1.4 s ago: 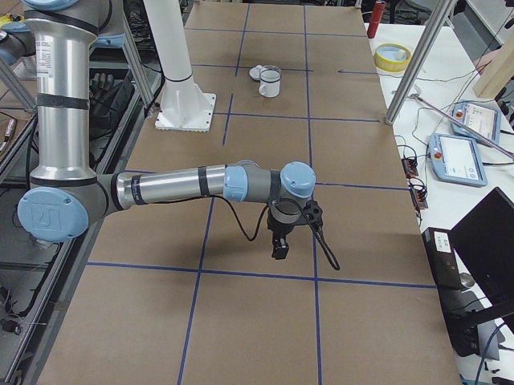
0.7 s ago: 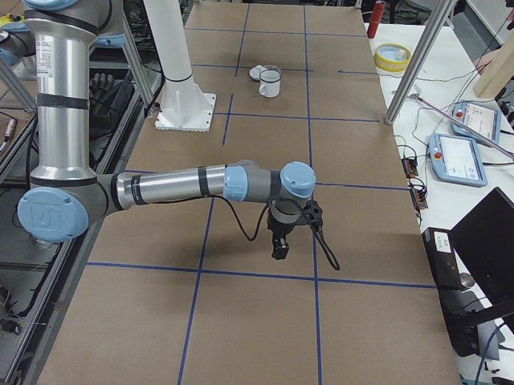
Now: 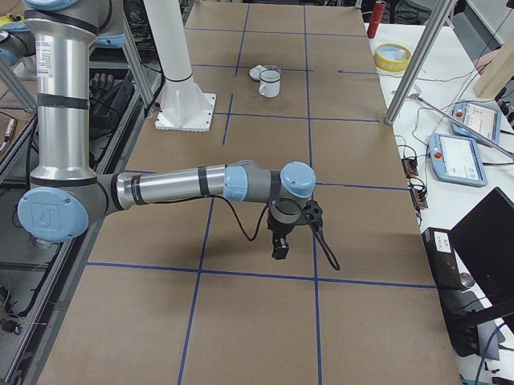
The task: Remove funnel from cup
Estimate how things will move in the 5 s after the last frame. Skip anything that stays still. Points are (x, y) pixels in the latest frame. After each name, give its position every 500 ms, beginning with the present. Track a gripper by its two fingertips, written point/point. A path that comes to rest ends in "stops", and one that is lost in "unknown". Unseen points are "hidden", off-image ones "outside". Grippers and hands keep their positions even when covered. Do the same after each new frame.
clear glass funnel: (271, 74) (271, 74) (271, 74) (271, 74) (271, 74) (273, 70) (277, 63) (281, 57) (295, 60) (318, 72) (328, 82)
robot's left gripper: outside/(295, 4) (291, 28)/(295, 32) (280, 53)/(288, 60) (272, 72)/(279, 81) (275, 77)/(281, 84) (274, 81)/(278, 87) (275, 82)/(275, 82) (278, 62)/(278, 62) (313, 64)/(313, 64) (332, 74)/(333, 74) (337, 78)/(338, 78)

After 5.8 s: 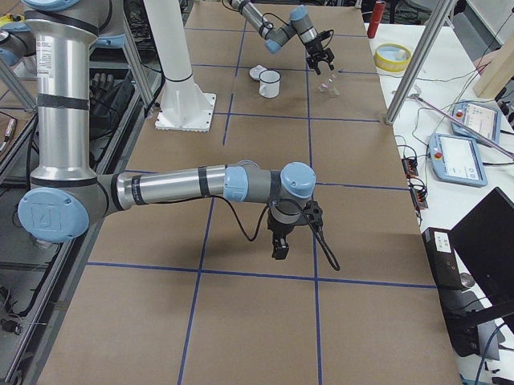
white lid with knob: (259, 73) (259, 73) (259, 73) (259, 73) (259, 68) (259, 63) (259, 57) (264, 64) (268, 71) (271, 75) (271, 75)
robot's left gripper: (322, 78)/(333, 74) (294, 61)/(304, 64) (268, 62)/(276, 67) (258, 68)/(265, 74) (259, 71)/(263, 74) (259, 60)/(262, 63) (259, 54)/(263, 56) (265, 63)/(268, 66) (271, 70)/(274, 73) stops

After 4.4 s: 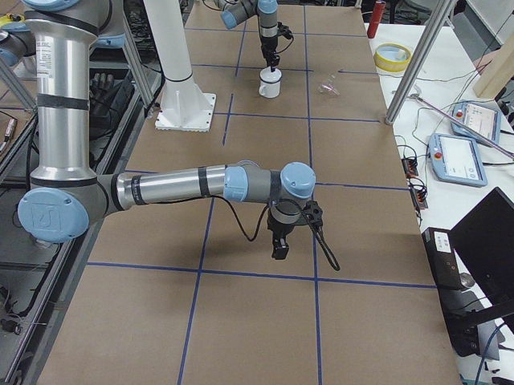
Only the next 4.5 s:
robot's left gripper: (271, 71)/(274, 74) (270, 69)/(275, 75) (281, 51)/(287, 59) (300, 16)/(300, 23) outside outside stops

